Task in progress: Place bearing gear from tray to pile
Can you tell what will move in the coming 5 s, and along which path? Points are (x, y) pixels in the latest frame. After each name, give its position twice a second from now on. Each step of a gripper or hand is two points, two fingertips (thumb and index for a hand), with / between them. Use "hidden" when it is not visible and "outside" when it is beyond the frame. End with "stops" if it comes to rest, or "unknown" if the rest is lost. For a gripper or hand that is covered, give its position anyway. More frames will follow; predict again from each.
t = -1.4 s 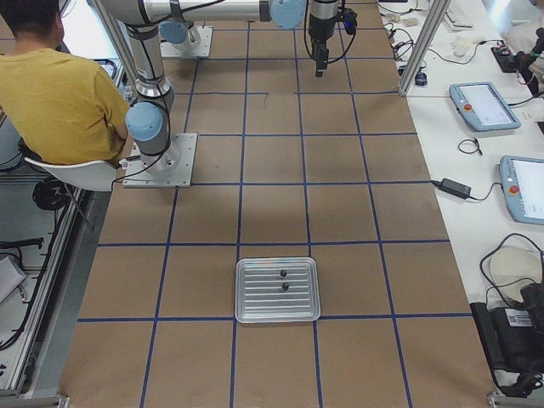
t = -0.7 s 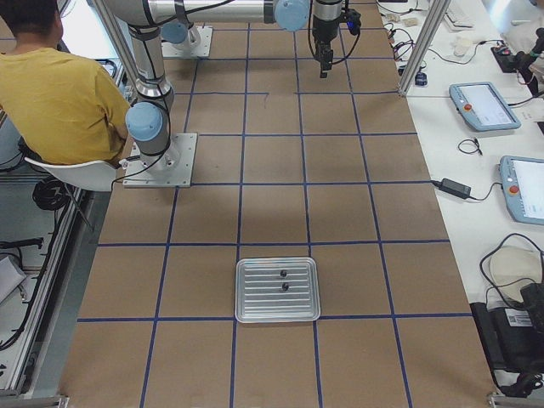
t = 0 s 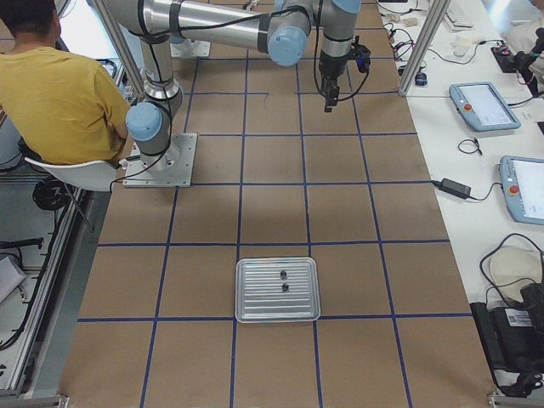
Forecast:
robot's right gripper: (324, 93)/(328, 112) (325, 139)/(333, 161) (314, 218)/(327, 243) (288, 267)/(307, 288) (270, 270)/(291, 288) (269, 272)/(291, 288) (274, 276)/(295, 288) (274, 276)/(291, 286) (275, 277)/(290, 286) (277, 280)/(290, 287) (280, 283)/(287, 286)

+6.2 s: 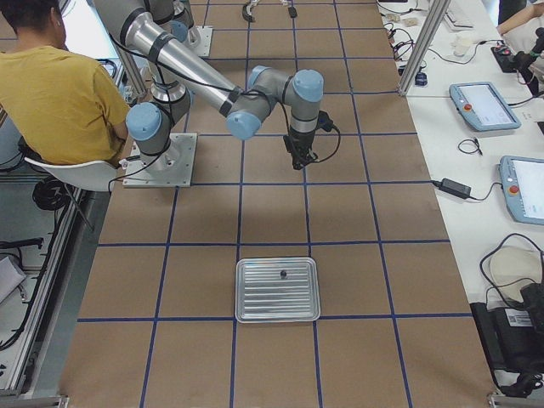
small black bearing gear: (298, 167) (295, 121) (294, 92) hidden hidden hidden hidden (281, 82) (281, 82) (281, 82) (284, 78)
robot's left gripper: outside/(288, 1) outside/(288, 1) outside/(288, 1) outside/(288, 3) (287, 5)/(287, 16) (289, 36)/(288, 48) (284, 61)/(281, 73) (282, 70)/(279, 83) (281, 73)/(278, 84) (279, 76)/(278, 84) (281, 77)/(280, 80)
robot's right gripper: (296, 163)/(300, 167) (297, 109)/(300, 113) (288, 81)/(288, 85) (288, 75)/(289, 87) (302, 106)/(310, 122) (298, 195)/(313, 215) (282, 256)/(301, 274) (269, 266)/(287, 285) (273, 265)/(288, 286) (274, 267)/(285, 282) (278, 269)/(281, 273)

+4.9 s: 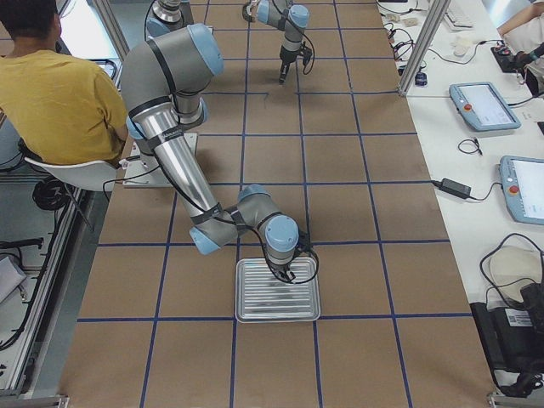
small black bearing gear: (281, 82) (297, 52) hidden hidden hidden hidden hidden hidden hidden hidden hidden
small black bearing gear: hidden (303, 233) (295, 196) (282, 138) (274, 111) (267, 87) (270, 87) stops
green-handled reacher stick: hidden hidden hidden hidden hidden hidden hidden (136, 87) (139, 75) (141, 71) (142, 69)
robot's left gripper: (280, 78)/(280, 81) (294, 57)/(294, 60) (300, 18)/(299, 20) (286, 2)/(286, 4) outside/(277, 1) (277, 5)/(276, 7) (274, 8)/(274, 10) (272, 8)/(271, 9) (270, 6)/(270, 10) (277, 1)/(278, 8) (299, 11)/(301, 20)
robot's right gripper: (277, 269)/(280, 273) (285, 247)/(288, 251) (293, 187)/(295, 191) (281, 135)/(282, 138) (268, 101)/(269, 104) (266, 85)/(266, 87) (276, 77)/(277, 86) (297, 75)/(302, 91) (290, 62)/(295, 80) (292, 42)/(298, 59) (296, 53)/(303, 68)

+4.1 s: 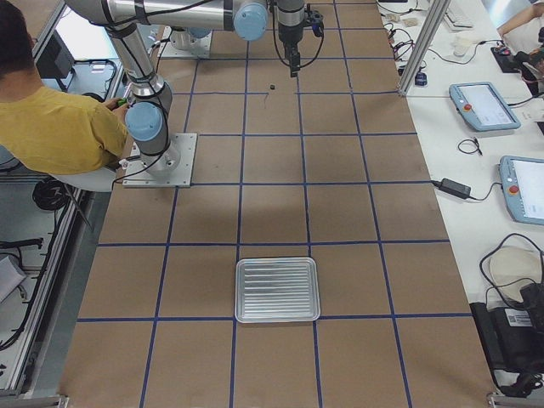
small black bearing gear: (272, 87) (272, 87) (272, 87) (272, 87) (272, 87) (272, 87) (272, 87) (272, 87) (283, 73) (297, 55) hidden
green-handled reacher stick: (139, 72) (141, 70) (143, 68) hidden hidden hidden hidden (76, 51) (80, 50) (77, 50) (45, 51)
hand (person in yellow) on the left: (116, 104)/(122, 99) (117, 104)/(123, 100) (117, 104)/(124, 100) outside outside outside outside (116, 105)/(122, 99) (118, 106)/(124, 99) (108, 100)/(113, 94) (61, 77)/(62, 70)
robot's left gripper: (269, 6)/(269, 10) (282, 1)/(283, 9) (301, 17)/(302, 26) (296, 46)/(297, 57) (280, 68)/(281, 79) (272, 77)/(273, 89) (270, 80)/(271, 91) (270, 85)/(271, 89) (277, 78)/(277, 82) (298, 39)/(298, 42) (291, 7)/(292, 10)
robot's right gripper: (288, 59)/(294, 76) (294, 40)/(301, 57) (297, 54)/(303, 70) (313, 52)/(319, 68) (318, 53)/(324, 70) stops

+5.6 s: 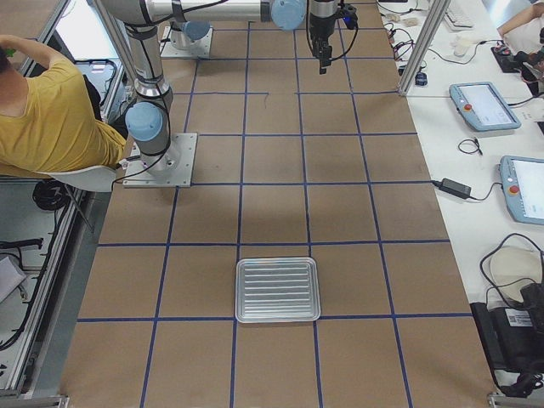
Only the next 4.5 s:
green-handled reacher stick: (5, 53) (11, 53) (16, 54) (22, 54) (26, 56) (30, 57) (33, 59) (36, 58) (35, 59) (31, 62)
hand (person in yellow) on the left: (4, 48)/(0, 41) (16, 50)/(15, 43) (28, 53)/(30, 46) (40, 55)/(46, 48) (43, 57)/(49, 50) (46, 60)/(53, 52) (48, 61)/(56, 53) (50, 61)/(57, 53) (47, 62)/(55, 55) (39, 64)/(47, 57)
robot's left gripper: (276, 1)/(276, 4) (271, 7)/(271, 10) (272, 8)/(272, 11) (273, 9)/(273, 12) (275, 3)/(276, 12) outside/(293, 6) outside outside outside/(286, 1) outside

